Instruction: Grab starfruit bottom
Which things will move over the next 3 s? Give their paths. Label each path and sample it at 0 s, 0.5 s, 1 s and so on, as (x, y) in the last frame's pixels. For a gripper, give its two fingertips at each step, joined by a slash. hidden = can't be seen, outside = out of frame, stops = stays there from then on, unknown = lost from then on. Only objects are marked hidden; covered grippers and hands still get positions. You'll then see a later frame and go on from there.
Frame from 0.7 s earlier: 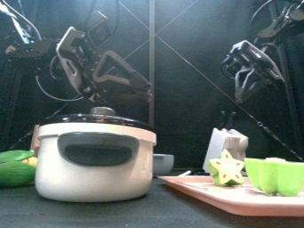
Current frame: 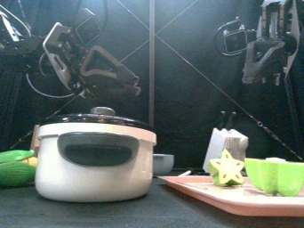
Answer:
green starfruit bottom half: (275, 177) (275, 177) (275, 177) (275, 177) (275, 177) (275, 177) (268, 169)
left gripper: (139, 79)/(140, 91) (131, 78)/(132, 90) (123, 76)/(124, 89) (113, 75)/(115, 87) (105, 74)/(108, 86) stops
right gripper: (244, 82)/(254, 80) (253, 103)/(267, 92) (263, 125)/(279, 105) (261, 149)/(293, 135) (259, 170)/(302, 163) (260, 179)/(302, 180) (258, 170)/(298, 176)

